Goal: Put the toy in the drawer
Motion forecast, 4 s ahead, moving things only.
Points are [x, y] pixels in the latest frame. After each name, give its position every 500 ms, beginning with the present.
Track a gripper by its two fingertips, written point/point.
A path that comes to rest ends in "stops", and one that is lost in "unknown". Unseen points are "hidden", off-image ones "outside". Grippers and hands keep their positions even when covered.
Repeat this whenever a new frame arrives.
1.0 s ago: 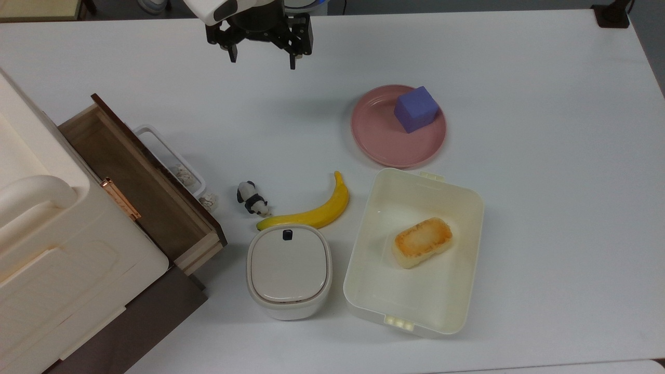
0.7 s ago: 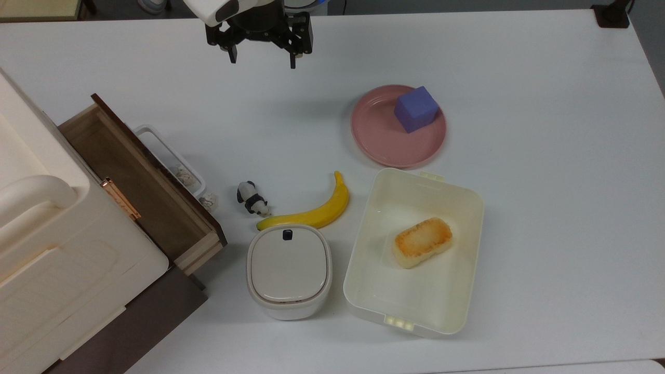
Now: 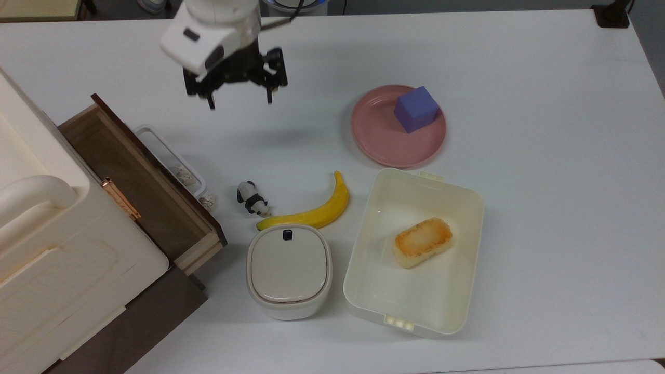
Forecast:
black and white panda toy: [253, 198] [253, 198] [253, 198] [256, 188] [224, 129] [138, 147] [122, 166] [130, 169] [130, 169]
gripper: [215, 103]/[267, 98] [223, 166]/[266, 158] [238, 198]/[269, 191] [243, 188]/[263, 183] [205, 125]/[228, 117] [115, 146]/[143, 142] [103, 169]/[137, 164] [145, 152]/[205, 145] [240, 77]/[296, 78]

